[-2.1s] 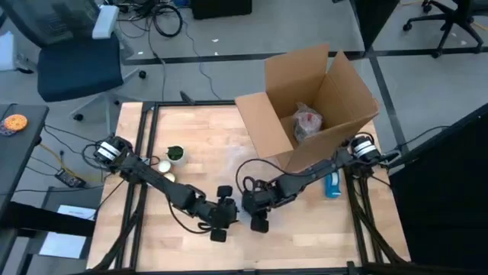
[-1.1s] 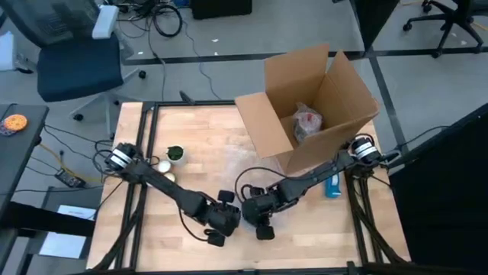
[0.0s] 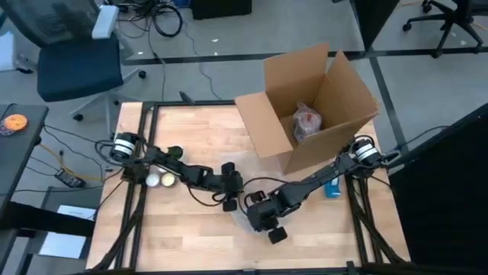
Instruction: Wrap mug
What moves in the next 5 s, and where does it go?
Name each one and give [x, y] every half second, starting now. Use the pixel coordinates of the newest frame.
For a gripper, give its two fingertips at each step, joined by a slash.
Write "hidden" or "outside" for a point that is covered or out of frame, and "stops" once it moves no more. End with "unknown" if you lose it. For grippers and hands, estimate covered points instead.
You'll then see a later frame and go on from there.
clear bubble wrap sheet: [252, 191] [252, 191] [250, 191] [249, 190] [250, 189] [257, 183] [258, 183] stops
left gripper: [243, 183]/[243, 189] [239, 168]/[240, 171] [224, 186]/[223, 194] [234, 229]/[233, 236] [247, 214]/[246, 221] [254, 203]/[254, 209] [248, 204]/[247, 208] [241, 203]/[240, 207] [233, 189]/[233, 195] [232, 185]/[232, 192] [233, 184]/[234, 190]

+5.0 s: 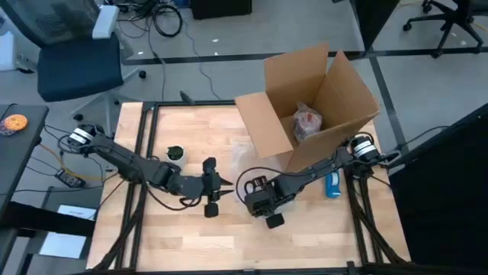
blue mug: hidden hidden [264, 206] [257, 204] [246, 204] [239, 206] [234, 209] stops
clear bubble wrap sheet: [261, 181] [260, 182] [260, 182] [260, 183] [257, 186] [253, 188] [249, 190] [246, 192] [246, 195] [248, 199] [248, 198]
left gripper: [233, 184]/[234, 190] [230, 203]/[230, 210] [224, 225]/[223, 231] [224, 226]/[224, 232] [222, 220]/[222, 227] [220, 218]/[220, 225] [218, 216]/[218, 223] [217, 214]/[217, 221] [218, 211]/[217, 217] stops
right gripper: [252, 202]/[254, 205] [255, 204]/[258, 208] [265, 209]/[270, 217] [260, 209]/[266, 216] [253, 209]/[256, 215] [250, 206]/[251, 212] [246, 201]/[247, 208] [250, 196]/[250, 204] [261, 192]/[260, 203] [260, 204]/[259, 214] [265, 188]/[265, 204]

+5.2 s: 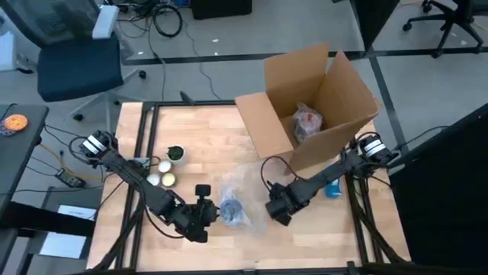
clear bubble wrap sheet: [249, 198] [249, 198] [247, 199] [242, 200] [239, 200] [237, 200] [237, 199] [240, 196] [243, 196] stops
left gripper: [220, 209]/[220, 215] [220, 207]/[220, 214] [219, 207]/[219, 214] [218, 207]/[217, 214] [220, 210]/[219, 216] [223, 213]/[223, 220] [225, 215]/[224, 221] [225, 215]/[224, 221] [223, 215]/[223, 222] [214, 217]/[213, 225] [223, 205]/[222, 213]
right gripper: [268, 181]/[268, 200] [267, 185]/[267, 201] [258, 190]/[258, 201] [244, 194]/[244, 201] [237, 187]/[237, 192] [234, 173]/[234, 176] [239, 169]/[239, 172] [250, 172]/[250, 175] [263, 186]/[264, 194] [252, 196]/[251, 205] [249, 195]/[246, 203]

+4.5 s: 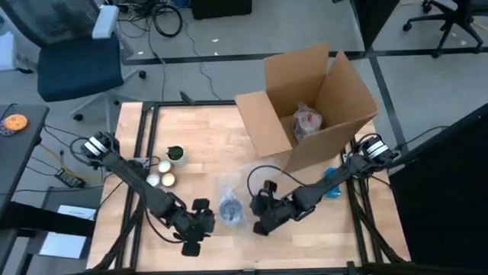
blue mug: [230, 210] [233, 207] [233, 207] [232, 206] [231, 203] stops
left gripper: [214, 217]/[213, 225] [223, 205]/[222, 213] [221, 198]/[219, 205] [218, 206]/[216, 214] [217, 195]/[215, 202] [210, 202]/[209, 210] [217, 225]/[215, 231] [226, 224]/[225, 231] [229, 220]/[229, 226] [232, 216]/[231, 222] [234, 223]/[233, 229]
right gripper: [252, 196]/[251, 205] [249, 195]/[246, 203] [249, 199]/[246, 208] [250, 192]/[248, 200] [248, 200]/[244, 208] [249, 206]/[245, 213] [254, 197]/[251, 203] [250, 197]/[248, 202] [242, 199]/[241, 202] [235, 205]/[234, 207] [243, 206]/[243, 208]

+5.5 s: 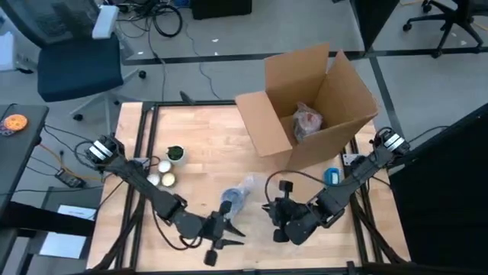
clear bubble wrap sheet: [254, 203] [260, 208] [263, 210] [264, 211] [265, 212] [261, 212] [257, 211] [246, 208] [236, 211] [229, 215] [231, 214]
left gripper: [246, 236]/[245, 244] [274, 243]/[272, 251] [284, 238]/[283, 247] [279, 238]/[278, 245] [273, 237]/[271, 242] [260, 234]/[259, 238] [247, 231]/[246, 234] [234, 237]/[233, 239] [224, 243]/[224, 245] [217, 242]/[217, 245] [224, 238]/[224, 240]
right gripper: [262, 205]/[262, 208] [287, 211]/[287, 213] [298, 216]/[298, 219] [299, 217]/[299, 219] [298, 218]/[298, 220] [293, 223]/[293, 225] [287, 228]/[287, 231] [267, 212]/[267, 215] [250, 198]/[250, 201] [241, 200]/[241, 202] [235, 202]/[235, 204]

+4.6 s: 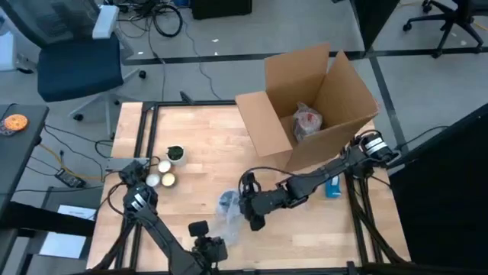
clear bubble wrap sheet: [228, 215] [231, 214] [230, 210] [230, 208] [231, 208] [233, 207] [235, 205] [238, 203] [239, 201] [235, 201] [234, 200]
left gripper: [216, 242]/[216, 244] [226, 237]/[226, 239] [223, 229]/[223, 231] [218, 219]/[218, 221] [226, 212]/[226, 215] [230, 206]/[230, 209] [232, 202]/[232, 205] [234, 198]/[234, 201] [236, 195]/[236, 198] [234, 194]/[234, 197] [229, 193]/[230, 198]
right gripper: [239, 201]/[239, 203] [234, 202]/[235, 204] [233, 201]/[234, 203] [233, 199]/[234, 202] [233, 199]/[233, 201] [233, 199]/[233, 201] [240, 197]/[241, 200] [247, 195]/[248, 200] [250, 194]/[252, 200] [239, 196]/[240, 201] [236, 195]/[237, 200]

